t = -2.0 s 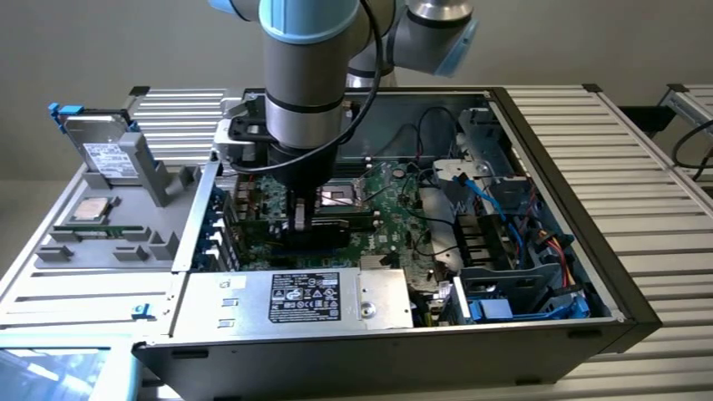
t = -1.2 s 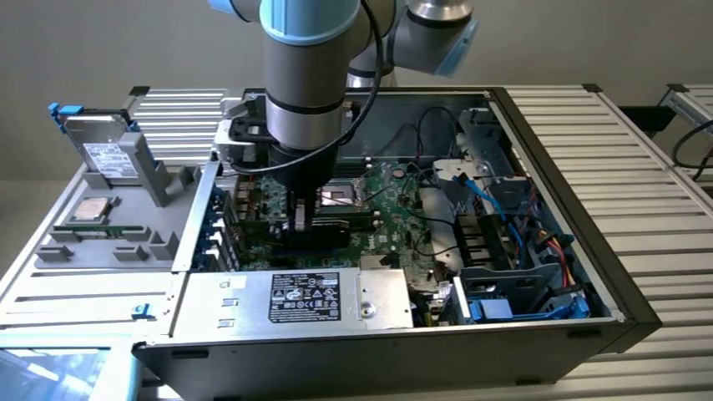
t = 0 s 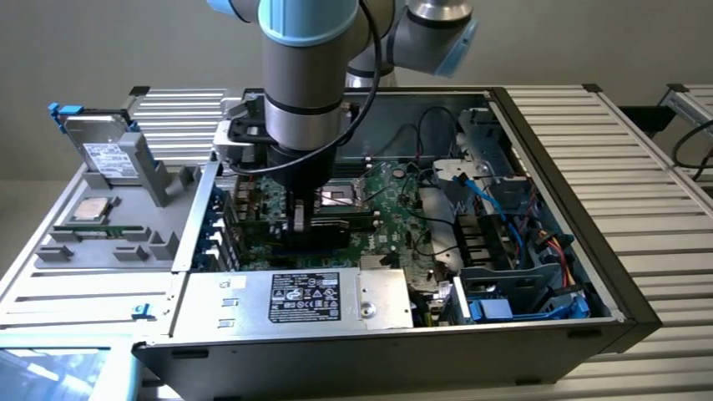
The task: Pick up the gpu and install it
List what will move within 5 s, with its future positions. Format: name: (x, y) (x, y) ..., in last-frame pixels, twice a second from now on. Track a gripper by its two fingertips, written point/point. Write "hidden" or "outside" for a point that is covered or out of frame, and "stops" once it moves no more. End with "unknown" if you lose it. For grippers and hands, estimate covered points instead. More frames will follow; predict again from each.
gripper: (301, 234)/(300, 244) (300, 234)/(299, 244) (299, 234)/(299, 244) (299, 234)/(299, 244) (299, 232)/(299, 246) (299, 226)/(299, 241) (298, 218)/(297, 233) (296, 208)/(296, 223) (295, 199)/(294, 214) stops

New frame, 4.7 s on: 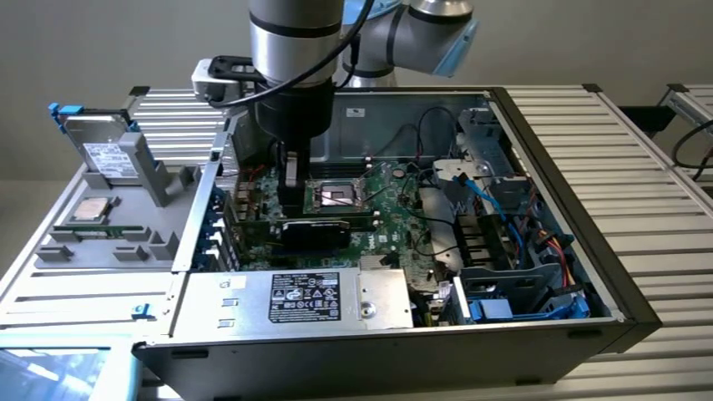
gripper: (295, 199)/(294, 214) (295, 199)/(294, 214) (295, 205)/(295, 207) (293, 206)/(293, 207) (287, 210)/(287, 211) (287, 210)/(287, 211) (289, 213)/(288, 214) (288, 216)/(287, 217) (286, 217)/(286, 218) (286, 220)/(286, 221) (286, 224)/(286, 225)

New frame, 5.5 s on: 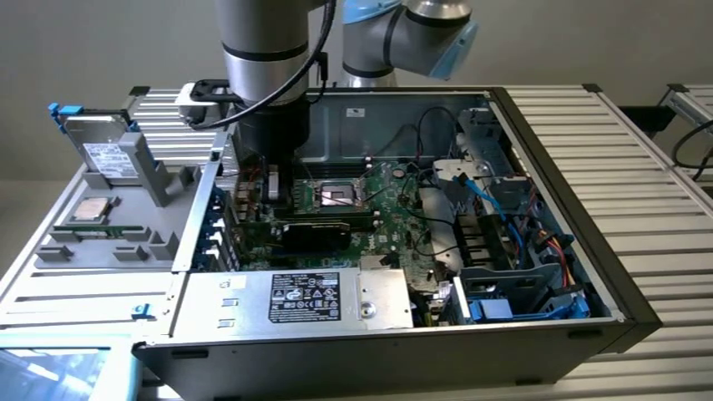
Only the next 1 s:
gripper: (286, 215)/(286, 216) (296, 213)/(296, 214) (312, 214)/(312, 215)

